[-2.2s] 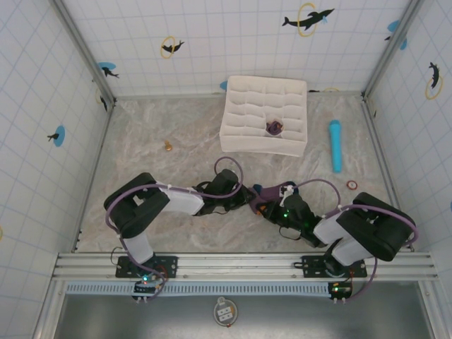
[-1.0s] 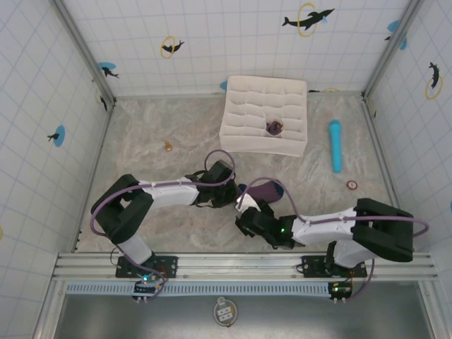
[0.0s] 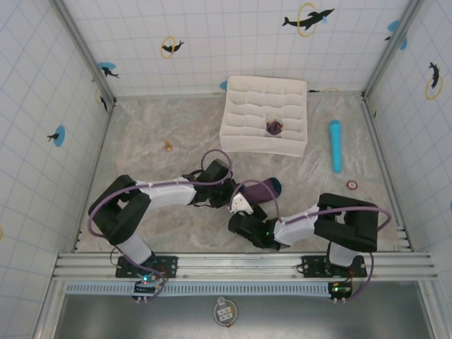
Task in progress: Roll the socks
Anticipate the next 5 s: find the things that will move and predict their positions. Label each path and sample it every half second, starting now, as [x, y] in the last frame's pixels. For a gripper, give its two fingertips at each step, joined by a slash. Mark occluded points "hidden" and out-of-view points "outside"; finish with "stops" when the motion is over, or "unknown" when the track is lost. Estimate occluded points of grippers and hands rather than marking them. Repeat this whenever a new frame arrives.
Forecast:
robot's left gripper: [230, 200]/[241, 193] [226, 197]/[241, 189] [225, 191]/[239, 183] [221, 192]/[235, 184] [221, 192]/[234, 185] [221, 195]/[233, 188] [233, 202]/[245, 197] [244, 200]/[253, 197] [251, 196]/[252, 196] [238, 190]/[240, 189] [230, 194]/[232, 193]
robot's right gripper: [243, 205]/[244, 204] [244, 205]/[246, 204] [245, 205]/[247, 204] [250, 207]/[251, 207] [252, 207]/[253, 208] [255, 208]/[256, 209] [256, 208]/[257, 209] [256, 207]/[257, 209] [257, 205]/[259, 209] [254, 196]/[265, 199] [243, 212]/[258, 202]

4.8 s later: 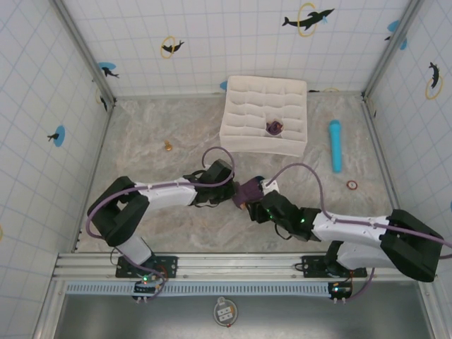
robot's left gripper: [232, 192]/[234, 191] [230, 195]/[231, 194] [229, 196]/[230, 196] [228, 197]/[231, 195] [219, 199]/[235, 190] [220, 194]/[235, 185] [226, 195]/[238, 189] [231, 199]/[242, 195] [240, 195]/[243, 194] [238, 194]/[240, 194] [235, 196]/[237, 195]
robot's right gripper: [247, 203]/[263, 198] [232, 213]/[247, 200] [233, 210]/[246, 199] [237, 206]/[240, 204] [239, 206]/[242, 205] [244, 206]/[246, 206] [247, 208]/[249, 209] [246, 206]/[248, 208] [247, 206]/[249, 208] [247, 209]/[259, 209] [243, 211]/[259, 201]

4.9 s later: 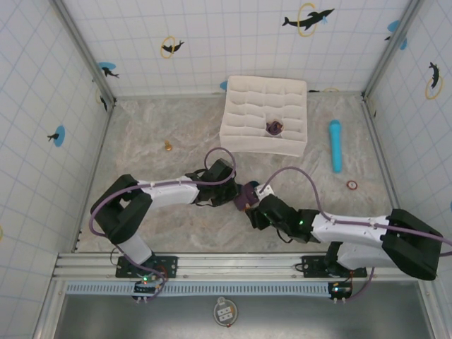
robot's left gripper: [235, 196]/[237, 195] [235, 198]/[238, 197] [235, 197]/[237, 196] [223, 200]/[242, 190] [224, 193]/[241, 185] [229, 200]/[243, 194] [233, 199]/[244, 194] [242, 194]/[243, 193] [237, 192]/[239, 192] [236, 196]/[237, 195] [236, 197]/[238, 196]
robot's right gripper: [247, 211]/[262, 203] [236, 210]/[250, 198] [239, 206]/[246, 201] [244, 203]/[247, 201] [248, 203]/[251, 203] [248, 205]/[250, 206] [247, 205]/[248, 207] [245, 204]/[250, 208] [238, 205]/[254, 203] [237, 202]/[253, 194] [241, 205]/[248, 201]

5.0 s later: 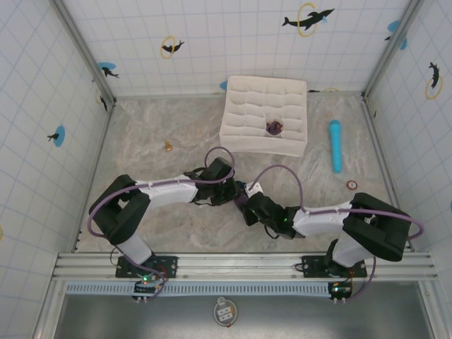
purple and teal sock: [245, 194] [248, 195] [247, 196] [249, 196] [254, 196] [257, 196] [258, 196] [258, 195] [264, 191] [272, 184] [280, 174]
robot's left gripper: [236, 197]/[238, 196] [227, 201]/[243, 194] [231, 199]/[244, 194] [239, 197]/[249, 193] [249, 195]/[251, 194] [256, 194]/[258, 194] [257, 195]/[259, 195] [254, 194]/[257, 193] [241, 192]/[255, 189] [216, 124]/[230, 122] [213, 133]/[222, 132]
robot's right gripper: [241, 205]/[248, 201] [251, 202]/[252, 202] [250, 203]/[251, 204] [252, 202]/[253, 204] [254, 201]/[260, 206] [259, 192]/[276, 195] [254, 197]/[267, 197] [258, 197]/[262, 198] [262, 196]/[264, 196] [274, 185]/[277, 185] [282, 182]/[285, 182]

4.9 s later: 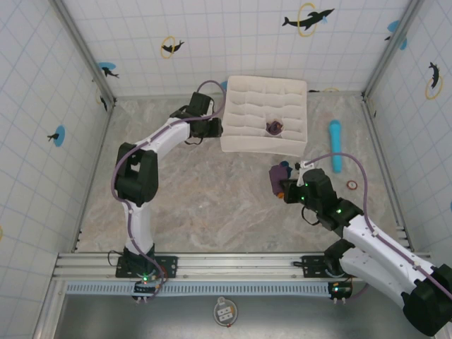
purple and teal sock: [280, 178] [280, 158] [270, 142] [257, 138] [250, 144] [248, 145] [246, 145] [245, 147] stops
white fabric organizer box: [264, 116] [261, 123] [261, 135] [263, 144] stops
robot's left gripper: [212, 131]/[222, 130] [219, 135]/[220, 135] [217, 160]/[217, 160] [216, 163]/[216, 163] [216, 164]/[216, 164] [217, 165]/[217, 165] [217, 165]/[217, 165] stops
robot's right gripper: [281, 182]/[284, 182] [284, 165]/[286, 165] [271, 145]/[275, 145] [258, 143]/[261, 142] [253, 149]/[255, 148] [252, 150]/[254, 149] [250, 148]/[252, 147] [246, 150]/[248, 149] [248, 153]/[251, 151] stops

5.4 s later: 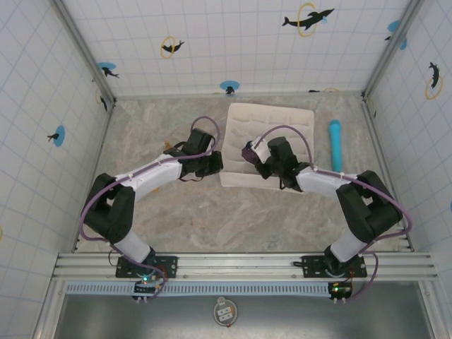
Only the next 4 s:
purple and teal sock: [251, 154] [255, 156] [257, 151] [258, 145] stops
white fabric organizer box: [268, 147] [268, 148] [269, 142] [269, 137] stops
robot's left gripper: [222, 166]/[222, 166] [222, 167]/[222, 166] [222, 166]/[222, 166] [218, 157]/[231, 150] [177, 130]/[201, 125] [141, 179]/[164, 176] [135, 182]/[158, 178] [132, 180]/[155, 174] [132, 180]/[155, 174]
robot's right gripper: [255, 160]/[260, 155] [256, 164]/[265, 156] [256, 163]/[268, 154] [267, 144]/[292, 135] [308, 165]/[336, 165] [326, 177]/[353, 182] [319, 167]/[345, 170] [321, 169]/[346, 175] [320, 170]/[345, 176]

